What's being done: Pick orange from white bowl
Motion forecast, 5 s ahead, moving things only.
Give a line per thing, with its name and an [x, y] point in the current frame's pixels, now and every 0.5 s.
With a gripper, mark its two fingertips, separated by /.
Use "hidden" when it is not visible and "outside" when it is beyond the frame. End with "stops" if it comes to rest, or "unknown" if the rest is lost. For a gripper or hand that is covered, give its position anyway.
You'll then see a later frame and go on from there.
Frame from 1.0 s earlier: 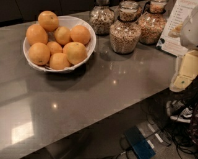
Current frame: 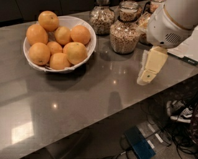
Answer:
robot gripper with cream fingers: [140, 83]/[137, 30] [130, 81]/[129, 30] [108, 76]/[110, 31] [93, 73]/[94, 30] [87, 71]/[88, 30] [85, 71]/[88, 32] [84, 71]/[87, 33] [81, 67]/[84, 35] [78, 64]/[80, 37] [77, 62]/[79, 36] [76, 61]/[79, 35]

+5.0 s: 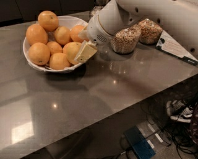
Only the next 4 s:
yellowish orange: [76, 53] [76, 53] [76, 53] [76, 53] [76, 53] [76, 53] [75, 51] [73, 47] [71, 43]
robot gripper with cream fingers: [76, 61]/[79, 35] [75, 60]/[77, 37] [74, 61]/[76, 39] [71, 63]/[75, 42] [70, 64]/[74, 43] [70, 63]/[74, 43] [69, 61]/[73, 40] [68, 58]/[71, 35] [66, 55]/[70, 31]

